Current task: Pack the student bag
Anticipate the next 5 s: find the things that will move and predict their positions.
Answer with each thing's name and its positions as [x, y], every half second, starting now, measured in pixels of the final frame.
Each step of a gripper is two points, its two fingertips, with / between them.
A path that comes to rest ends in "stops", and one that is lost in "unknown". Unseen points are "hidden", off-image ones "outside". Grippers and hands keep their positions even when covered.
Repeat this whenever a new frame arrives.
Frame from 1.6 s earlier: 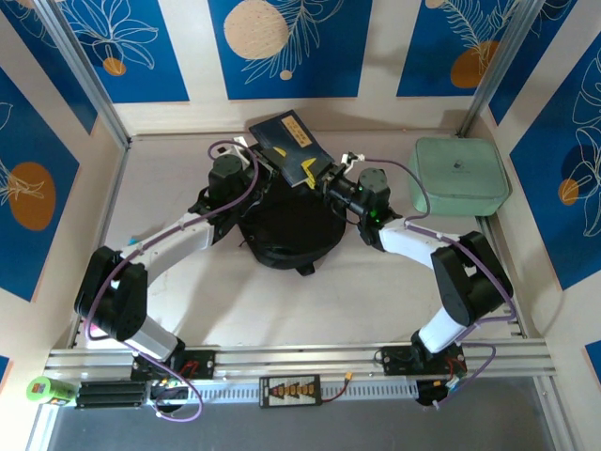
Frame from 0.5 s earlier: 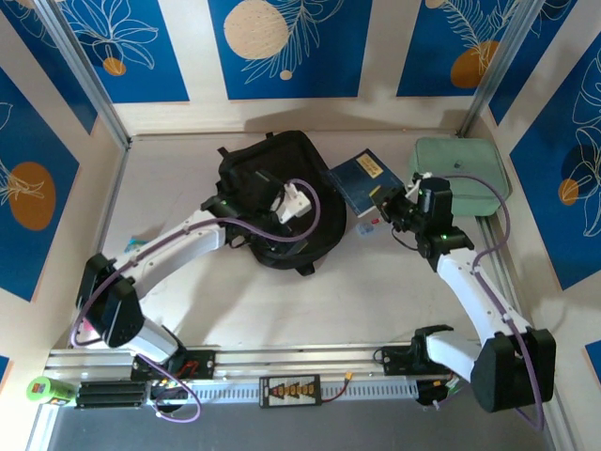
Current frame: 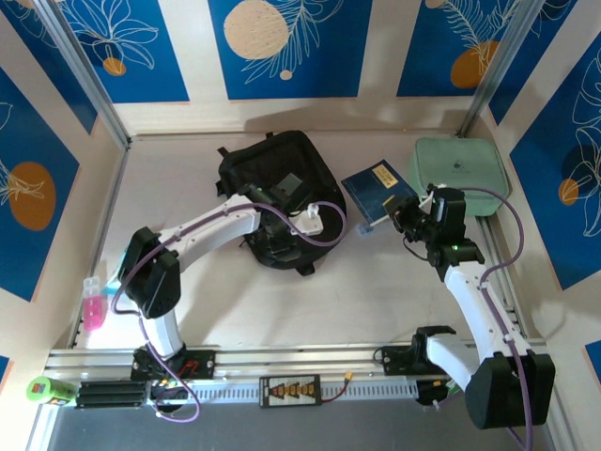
dark blue book: [379, 193] [382, 195] [387, 197] [396, 202] [384, 213] [357, 227] [331, 217] hidden hidden hidden hidden
robot's left gripper: [284, 229]/[291, 252] [288, 238]/[290, 253] [291, 243]/[292, 255] [297, 233]/[297, 234] [294, 197]/[294, 197] [297, 193]/[298, 194] [301, 195]/[301, 196] [301, 197]/[302, 198] [305, 197]/[306, 198] [308, 200]/[309, 201] [310, 202]/[311, 203]
robot's right gripper: [387, 203]/[388, 206] [391, 204]/[392, 207] [393, 208]/[394, 210] [404, 210]/[405, 213] [404, 222]/[406, 224] [369, 240]/[370, 243] [341, 219]/[342, 222] [334, 221]/[336, 223] [318, 206]/[320, 208] [307, 202]/[308, 204] [317, 214]/[326, 228]

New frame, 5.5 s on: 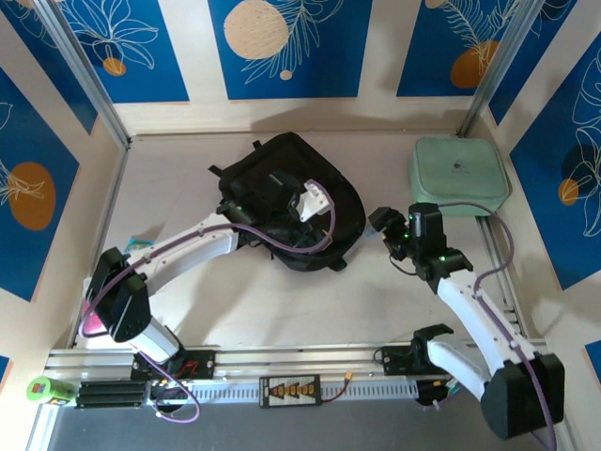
black backpack: [293, 202] [293, 202] [293, 202] [293, 202] [291, 201] [282, 203] stops
robot's left gripper: [309, 208]/[327, 235] [240, 211]/[264, 211] [230, 222]/[238, 211] [242, 208]/[244, 204] [242, 196]/[242, 196] [233, 200]/[233, 200] stops
robot's right gripper: [373, 217]/[385, 235] [361, 216]/[378, 232] [343, 216]/[360, 230] [325, 223]/[340, 231] [274, 227]/[291, 228] [275, 241]/[291, 241] [275, 246]/[287, 244] [276, 249]/[285, 247] [294, 250]/[296, 250] [285, 251]/[293, 250] [292, 255]/[296, 254]

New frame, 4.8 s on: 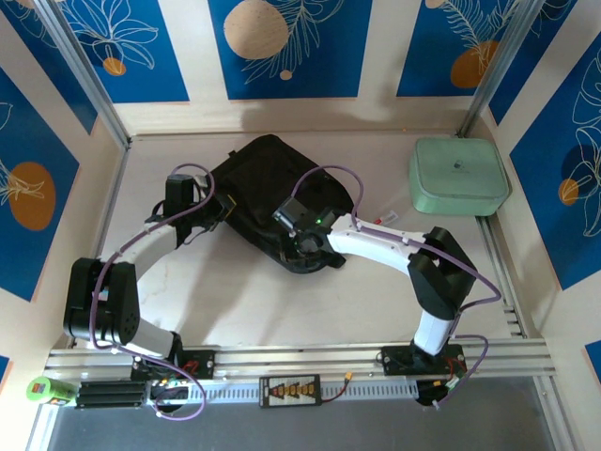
black backpack: [283, 203] [283, 203] [283, 203] [283, 203] [283, 199] [283, 194] [278, 194] [272, 196] [267, 196] [267, 196] [271, 193]
robot's left gripper: [233, 204]/[233, 204] [233, 204]/[233, 204] [233, 205]/[233, 204] [231, 205]/[231, 204] [228, 206]/[228, 206] [221, 198]/[228, 191] [202, 227]/[213, 210] [226, 234]/[232, 216] [236, 225]/[238, 219] [238, 224]/[238, 223] [245, 223]/[245, 223]
robot's right gripper: [289, 254]/[296, 253] [293, 255]/[296, 254] [292, 254]/[297, 254] [296, 251]/[297, 251] [320, 260]/[321, 259] [306, 248]/[307, 248] [255, 232]/[255, 232] [249, 240]/[250, 239] [252, 250]/[252, 250] [280, 253]/[280, 253] [298, 246]/[299, 246]

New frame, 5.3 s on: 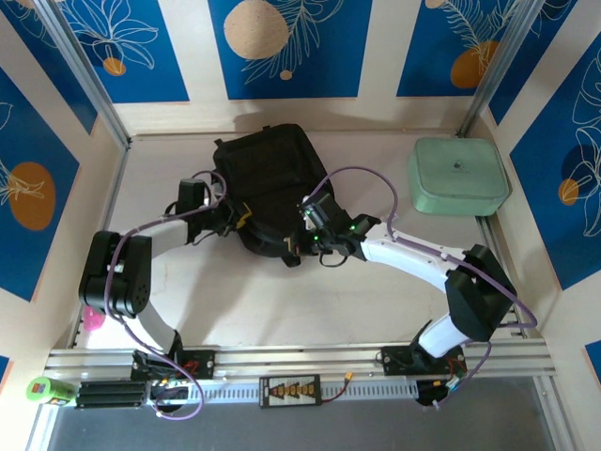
black backpack: [274, 190] [271, 194] [268, 197] [268, 199] [269, 199] [281, 193] [296, 192] stops
robot's left gripper: [248, 216]/[249, 212] [220, 228]/[230, 211] [229, 254]/[238, 237] [241, 250]/[242, 248] [242, 249]/[242, 248] [243, 233]/[244, 232] [221, 214]/[232, 203] [233, 238]/[244, 225] [242, 227]/[244, 225] stops
robot's right gripper: [294, 245]/[294, 245] [260, 246]/[260, 246] [252, 257]/[252, 257] [262, 261]/[263, 261] [297, 254]/[297, 254] [297, 252]/[298, 252] [263, 248]/[263, 248] [260, 246]/[261, 246] [271, 250]/[271, 250] [302, 243]/[303, 243] [324, 230]/[325, 231]

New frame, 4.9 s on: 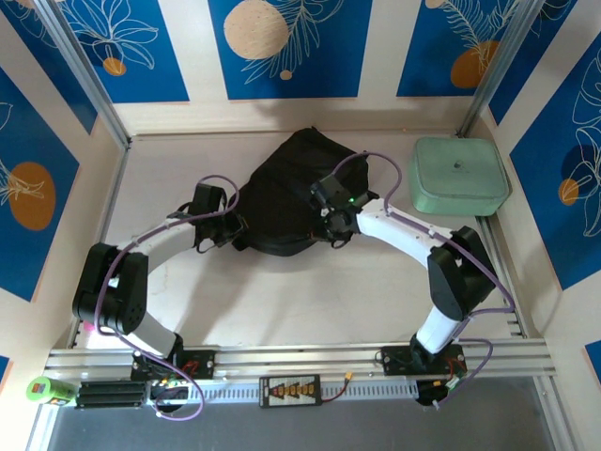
black backpack: [299, 193] [295, 197] [279, 216] [280, 220] [280, 221] [280, 221] [280, 221] [280, 221] [280, 221] stops
robot's left gripper: [242, 229]/[243, 228] [242, 234]/[243, 233] [231, 273]/[240, 268] [240, 224]/[259, 219] [287, 190]/[303, 193] [297, 201]/[307, 204] [303, 206]/[304, 206] [303, 203]/[303, 203] [300, 204]/[301, 204] [277, 201]/[278, 201] [235, 203]/[235, 203]
robot's right gripper: [320, 235]/[321, 235] [329, 229]/[330, 230] [328, 247]/[328, 247] [330, 222]/[348, 228] [324, 223]/[340, 231] [321, 222]/[336, 231] [321, 222]/[336, 231] [322, 227]/[335, 234] [325, 230]/[331, 233] [329, 231]/[331, 232] [331, 223]/[333, 224]

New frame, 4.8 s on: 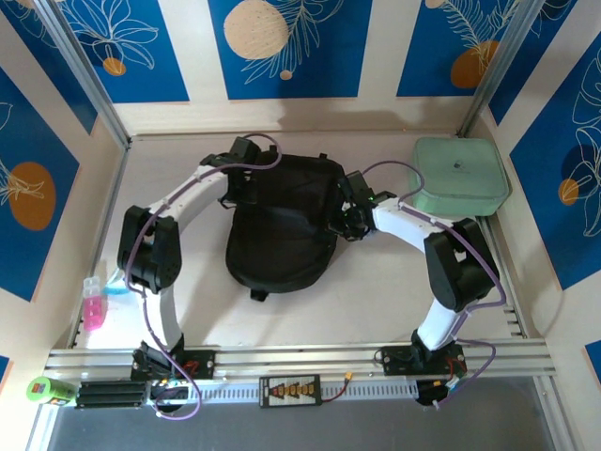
black backpack: [284, 222] [280, 230] [278, 230] [278, 230] [278, 230] [278, 230] [283, 230] [288, 229] [291, 228] [295, 230] [305, 238]
small clear plastic case: [378, 224] [380, 224] [380, 224] [378, 219] [381, 225] [383, 228] [384, 226] [384, 221] [369, 213] [352, 213] [346, 218]
robot's left gripper: [241, 198]/[241, 198] [227, 219]/[231, 219] [211, 231]/[233, 226] [213, 241]/[242, 234] [220, 244]/[248, 237] [224, 247]/[254, 241] [232, 253]/[258, 247] [252, 267]/[279, 261] [249, 216]/[272, 216] [288, 230]/[293, 230] [292, 230]/[307, 233]
robot's right gripper: [334, 229]/[336, 230] [327, 214]/[342, 217] [369, 224]/[395, 236] [364, 218]/[387, 228] [371, 227]/[394, 237] [372, 226]/[397, 237] [372, 231]/[389, 237] [375, 233]/[387, 237] [361, 216]/[374, 219] [348, 218]/[360, 221] [337, 230]/[349, 233]

